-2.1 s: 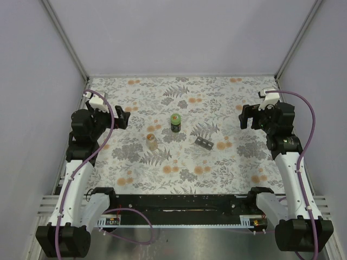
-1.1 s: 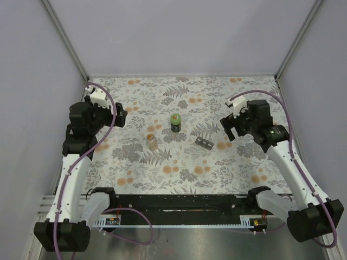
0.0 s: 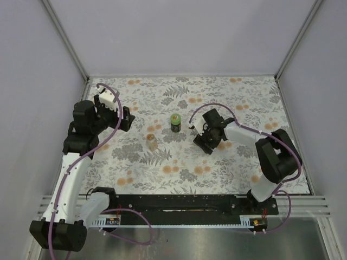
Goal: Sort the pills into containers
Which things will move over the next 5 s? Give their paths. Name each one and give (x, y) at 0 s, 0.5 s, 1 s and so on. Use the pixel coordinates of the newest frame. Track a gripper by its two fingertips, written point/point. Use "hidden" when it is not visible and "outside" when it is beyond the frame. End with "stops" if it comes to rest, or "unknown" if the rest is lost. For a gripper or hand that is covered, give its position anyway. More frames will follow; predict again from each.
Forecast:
grey pill organizer: (204, 143) (204, 143) (201, 128) (195, 122) (194, 120) (194, 120) (194, 120) (194, 120) (193, 119) (189, 116) (189, 115)
robot's left gripper: (116, 108)/(134, 116) (124, 109)/(141, 118) (149, 110)/(162, 119) (172, 101)/(181, 105) (182, 108)/(190, 109) (187, 113)/(194, 114) (190, 115)/(194, 115) (192, 115)/(194, 115) (191, 115)/(193, 115) (184, 113)/(187, 112) (185, 113)/(187, 112)
robot's right gripper: (205, 152)/(212, 142) (207, 151)/(211, 145) (204, 138)/(208, 130) (197, 129)/(202, 121) (197, 128)/(202, 120) (197, 128)/(202, 120) (197, 127)/(202, 119) (197, 128)/(202, 120) (196, 131)/(206, 116) (197, 126)/(207, 111) (193, 128)/(201, 115)

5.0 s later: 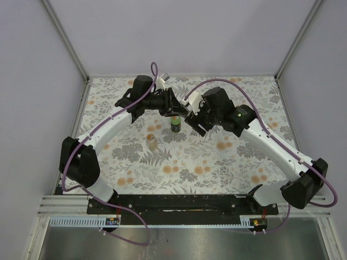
grey pill organizer: (189, 115) (189, 116) (189, 118) (189, 121) (189, 121) (190, 120) (190, 121) (190, 123) (189, 123) (190, 122) (190, 121)
robot's left gripper: (185, 113)/(187, 112) (185, 114)/(188, 113) (185, 116)/(187, 115) stops
robot's right gripper: (193, 129)/(201, 115) (193, 126)/(198, 118) (193, 128)/(197, 120) (191, 132)/(196, 122) (191, 132)/(196, 123) (193, 130)/(198, 122) (193, 132)/(198, 123) (193, 133)/(198, 124) (194, 132)/(199, 122) stops

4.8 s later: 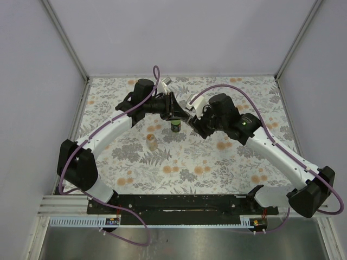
robot's right gripper: (194, 130)/(201, 120) (194, 128)/(198, 121) (195, 128)/(198, 123) (197, 127)/(200, 122) (200, 125)/(203, 120) (201, 122)/(206, 116) (200, 121)/(205, 115) (201, 120)/(206, 114) (201, 120)/(207, 114) (202, 121)/(209, 113) (204, 117)/(212, 110)

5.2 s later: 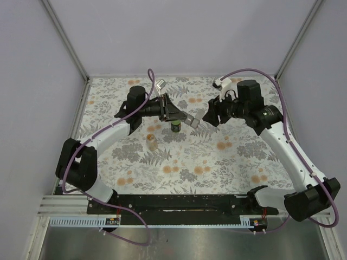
grey pill organizer: (191, 120) (192, 119) (192, 116) (191, 117) (189, 117) (186, 117) hidden hidden hidden hidden (195, 140)
robot's left gripper: (185, 117)/(186, 116) (186, 117)/(187, 115) (186, 115)/(187, 113) (185, 116)/(186, 114) (185, 118)/(186, 116) (185, 119)/(187, 117) (186, 119)/(187, 118) (186, 120)/(187, 118) (186, 122)/(187, 119) (182, 123)/(187, 117) (166, 109)/(171, 103)
robot's right gripper: (203, 118)/(210, 112) (201, 124)/(209, 115) (197, 126)/(206, 120) (197, 122)/(206, 114) (189, 123)/(196, 110) (189, 128)/(194, 114) (188, 128)/(193, 116) (188, 126)/(192, 117) (189, 127)/(192, 119) (193, 130)/(197, 122) (198, 143)/(201, 135)

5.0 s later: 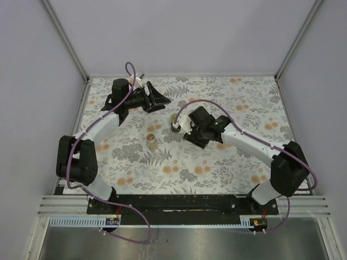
grey pill organizer: (195, 140) (196, 147) stops
green pill bottle: (176, 123) (176, 123) (176, 123) (176, 123) (176, 123) (176, 123) (176, 123) (176, 123) (176, 123) (177, 123) (180, 111)
robot's left gripper: (165, 106)/(170, 101) (150, 99)/(158, 98) (148, 107)/(156, 105) (148, 108)/(157, 107) (148, 108)/(157, 107) (146, 106)/(155, 104) (138, 103)/(148, 102) (139, 106)/(148, 104) (137, 105)/(146, 104) (137, 105)/(146, 104) (147, 107)/(157, 112)
robot's right gripper: (197, 144)/(201, 136) (194, 150)/(198, 143) (194, 152)/(197, 145) (194, 155)/(199, 144) (194, 153)/(200, 140) (177, 122)/(186, 108) (169, 126)/(179, 114) (170, 124)/(181, 113) (171, 123)/(182, 113) (173, 125)/(180, 119) (179, 116)/(187, 109)

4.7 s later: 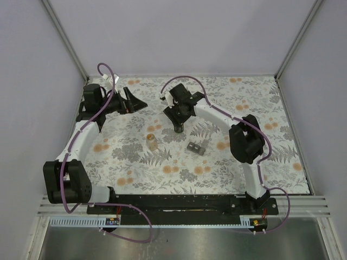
green pill bottle: (178, 123) (182, 100) (180, 110) (176, 115) (176, 116) (175, 116) (173, 115) (173, 116) (175, 118) (175, 118) (177, 123)
robot's left gripper: (137, 105)/(147, 104) (159, 107)/(168, 120) (172, 106)/(179, 124) (179, 112)/(184, 128) (181, 116)/(184, 126) (180, 117)/(183, 127) (176, 117)/(180, 127) (175, 116)/(179, 126) (175, 117)/(180, 127) (175, 117)/(180, 127) (179, 125)/(182, 135)
robot's right gripper: (175, 126)/(182, 119) (180, 102)/(188, 94) (179, 111)/(186, 103) (176, 115)/(182, 108) (176, 117)/(182, 110) (176, 120)/(185, 108) (177, 116)/(188, 104) (175, 114)/(186, 107) (174, 116)/(183, 111) (176, 116)/(183, 111) (179, 122)/(184, 117)

